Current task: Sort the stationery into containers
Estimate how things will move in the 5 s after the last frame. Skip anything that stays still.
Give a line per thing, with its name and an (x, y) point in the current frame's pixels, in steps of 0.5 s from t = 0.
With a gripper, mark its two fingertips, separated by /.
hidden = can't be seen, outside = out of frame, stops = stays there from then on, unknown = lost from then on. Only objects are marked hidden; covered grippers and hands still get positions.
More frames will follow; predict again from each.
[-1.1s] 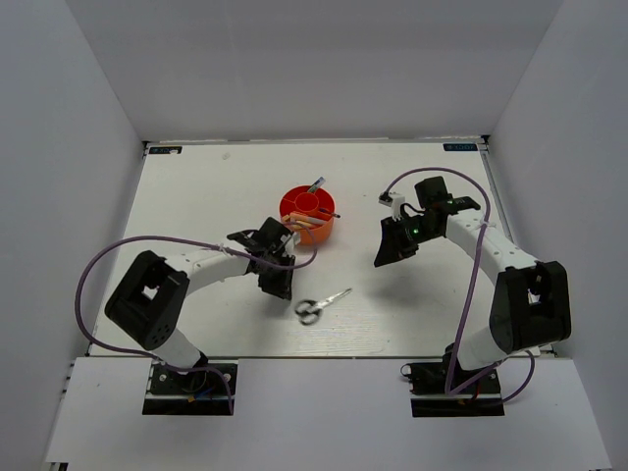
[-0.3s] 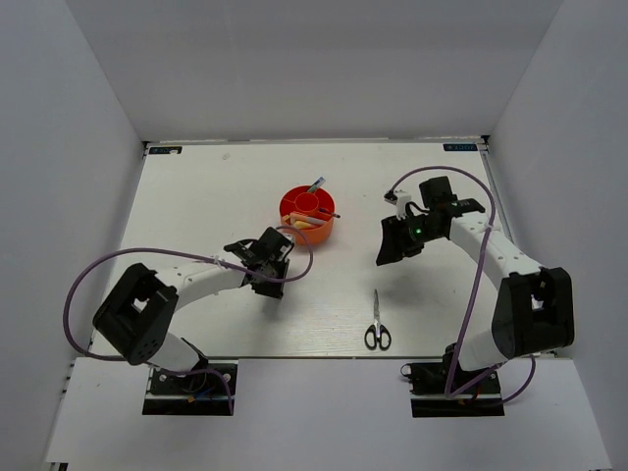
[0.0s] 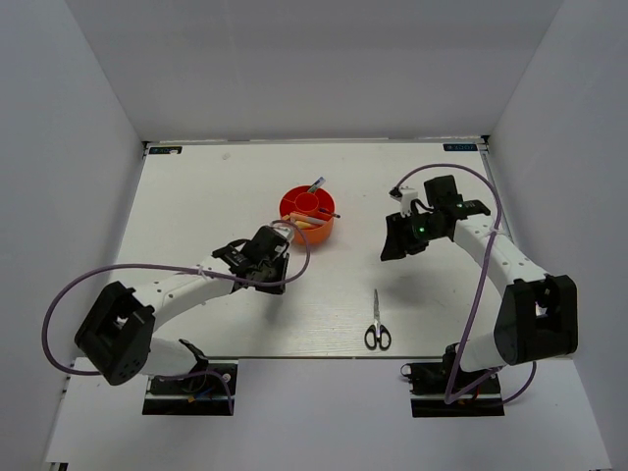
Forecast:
black-handled scissors: (377, 324) (377, 324) (377, 324) (377, 324) (377, 324) (377, 324) (376, 325) (371, 326) (364, 329) (333, 322) hidden
robot's left gripper: (279, 288)/(284, 289) (310, 305)/(325, 312) (346, 312)/(357, 313) (353, 320)/(361, 321) (366, 330)/(370, 331) (361, 335)/(366, 336) (362, 338)/(368, 339) (357, 339)/(365, 341) (351, 340)/(351, 340) (314, 323)/(314, 323) (271, 246)/(271, 246)
robot's right gripper: (382, 258)/(391, 254) (395, 253)/(398, 252) (404, 247)/(406, 247) (407, 244)/(409, 244) (409, 243)/(411, 243) (409, 242)/(412, 242) (409, 242)/(411, 242) (408, 242)/(410, 242) (411, 241)/(413, 242) (406, 242)/(415, 242) (405, 241)/(414, 242)

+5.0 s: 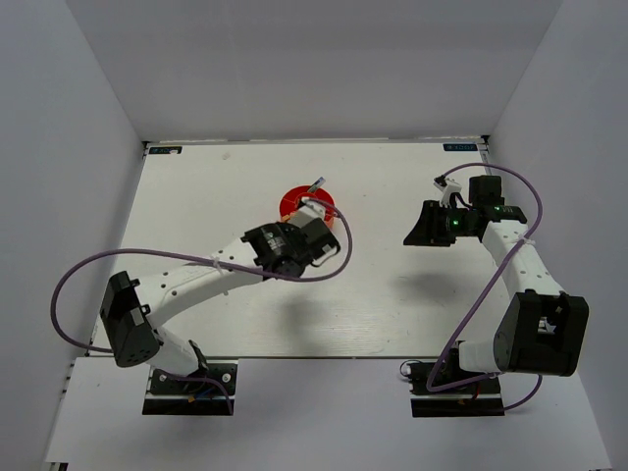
black-handled scissors: hidden hidden (283, 185) (281, 191) (280, 193) (286, 195) (291, 197) stops
robot's left gripper: (277, 255)/(277, 255) (268, 190)/(268, 190) (275, 166)/(275, 166) (275, 171)/(275, 171) (277, 175)/(277, 175) (288, 177)/(288, 177) (297, 177)/(296, 178) (302, 183)/(301, 186) (306, 185)/(301, 195) (307, 185)/(301, 198) (322, 185)/(314, 202)

